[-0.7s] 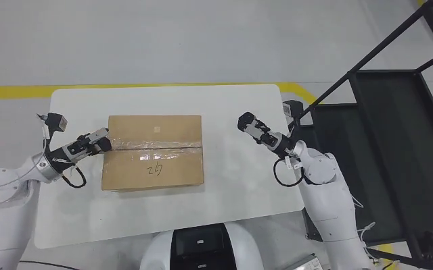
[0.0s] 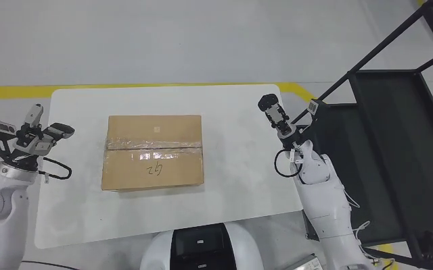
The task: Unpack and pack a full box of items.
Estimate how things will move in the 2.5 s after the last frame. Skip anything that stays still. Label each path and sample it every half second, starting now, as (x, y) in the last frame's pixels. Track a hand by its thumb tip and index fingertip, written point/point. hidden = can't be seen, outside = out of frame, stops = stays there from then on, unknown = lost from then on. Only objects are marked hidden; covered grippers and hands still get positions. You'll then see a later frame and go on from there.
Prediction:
white VR controller: hidden hidden hidden hidden (46, 234) (68, 214)
hand on the left: outside outside outside outside (58, 237)/(35, 220) (78, 230)/(55, 208)

